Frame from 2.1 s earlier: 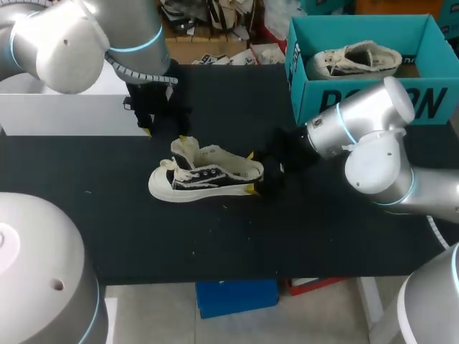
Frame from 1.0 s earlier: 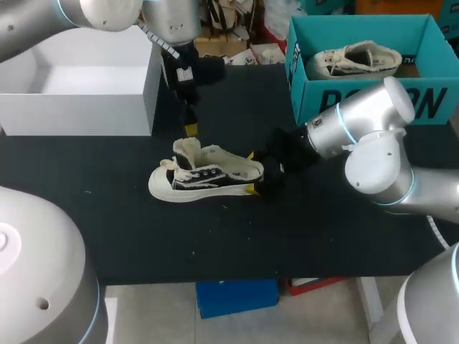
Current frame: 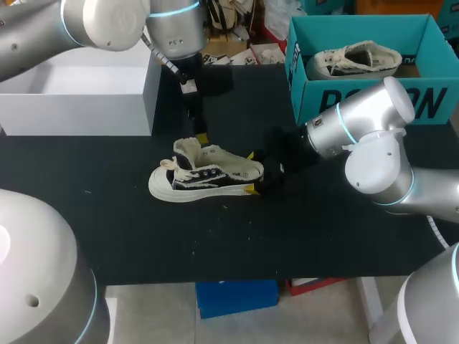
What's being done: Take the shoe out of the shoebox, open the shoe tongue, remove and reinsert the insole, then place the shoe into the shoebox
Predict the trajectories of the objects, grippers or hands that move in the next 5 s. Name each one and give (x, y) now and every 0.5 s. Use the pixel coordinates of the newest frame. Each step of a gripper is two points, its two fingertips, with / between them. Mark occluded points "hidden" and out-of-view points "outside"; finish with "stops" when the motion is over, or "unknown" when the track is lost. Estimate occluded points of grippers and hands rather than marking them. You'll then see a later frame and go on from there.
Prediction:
robot's left gripper: (206, 144)/(206, 144) (207, 150)/(207, 150) (212, 159)/(212, 159) (215, 167)/(215, 167) (216, 177)/(216, 177) (219, 184)/(219, 184) (219, 190)/(219, 190) (218, 184)/(219, 192) (213, 184)/(213, 191) (209, 180)/(209, 188) (210, 168)/(211, 178)

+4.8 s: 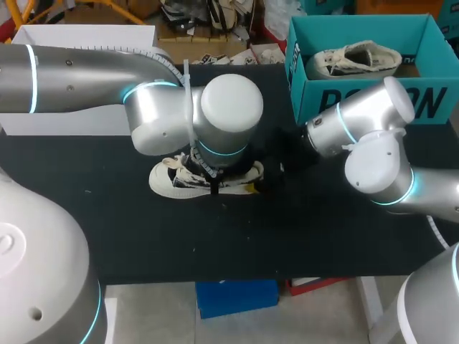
robot's left gripper: (210, 172)/(210, 182) (210, 167)/(211, 175) (212, 172)/(212, 172) (216, 171)/(216, 171) (216, 169)/(216, 169) (216, 159)/(216, 159) (219, 159)/(219, 159) (217, 158)/(217, 158) (218, 158)/(218, 158) (218, 158)/(218, 158) (217, 163)/(217, 163)

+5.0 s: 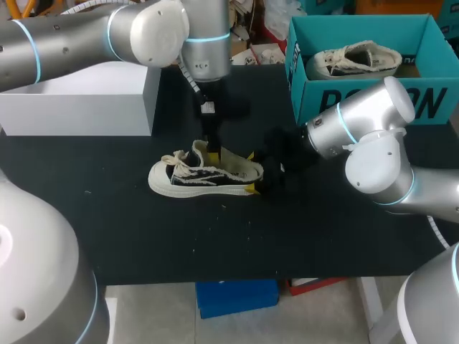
robot's left gripper: (217, 163)/(217, 163) (218, 178)/(218, 178) (220, 189)/(220, 189) (222, 190)/(222, 190) (222, 187)/(222, 190) (220, 185)/(220, 191) (217, 175)/(217, 195) (216, 179)/(216, 193) (216, 174)/(217, 189) (217, 171)/(218, 183) (219, 180)/(219, 181)

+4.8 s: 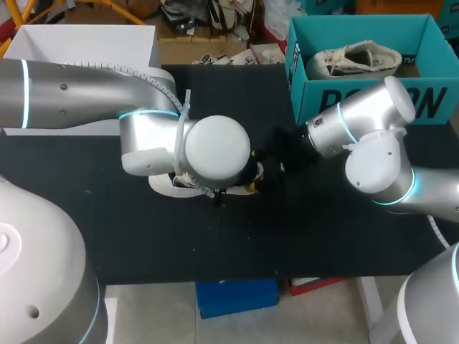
robot's left gripper: (218, 174)/(218, 182) (219, 179)/(220, 181) (219, 178)/(219, 180) (220, 172)/(220, 173) (221, 168)/(221, 169) (221, 165)/(221, 166) (219, 167)/(219, 167) (227, 172)/(226, 177) (228, 171)/(227, 184) (230, 174)/(230, 185) (237, 171)/(237, 181)

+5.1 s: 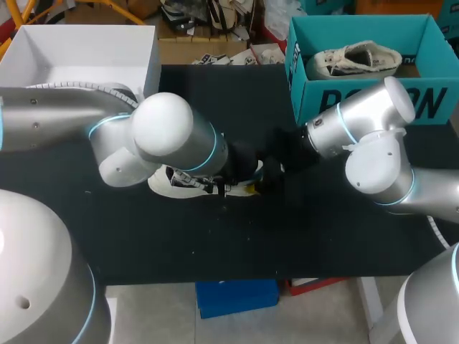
blue insole: (214, 174) (214, 171) (215, 168) (225, 150) (239, 121) (240, 115) (235, 110) (231, 102) (227, 93) stops
robot's left gripper: (238, 171)/(238, 181) (242, 173)/(242, 176) (238, 169)/(238, 171) (241, 141)/(241, 143) (245, 104)/(244, 106) (242, 95)/(242, 97) (231, 84)/(230, 85) (222, 69)/(221, 71) (216, 62)/(215, 64) stops
robot's right gripper: (244, 190)/(245, 168) (245, 190)/(245, 168) (244, 190)/(245, 168) (244, 190)/(245, 168) (244, 190)/(245, 168) (244, 190)/(245, 168) (244, 190)/(245, 168) (244, 190)/(245, 168) (244, 190)/(245, 168) (247, 192)/(246, 165) (249, 184)/(248, 156)

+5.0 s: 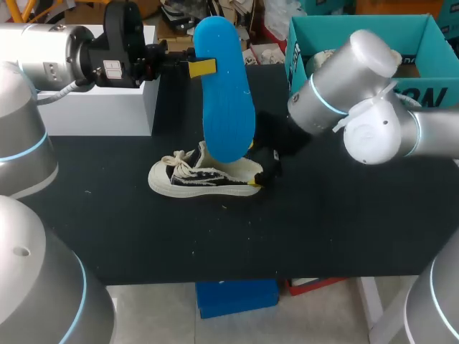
robot's right gripper: (249, 184)/(248, 156) (247, 176)/(244, 149) (242, 174)/(239, 147) (239, 173)/(236, 147) (240, 172)/(238, 145) (245, 177)/(242, 148) (245, 179)/(243, 149) (245, 186)/(245, 157) (245, 192)/(246, 163) (245, 194)/(246, 165) (243, 195)/(246, 167)

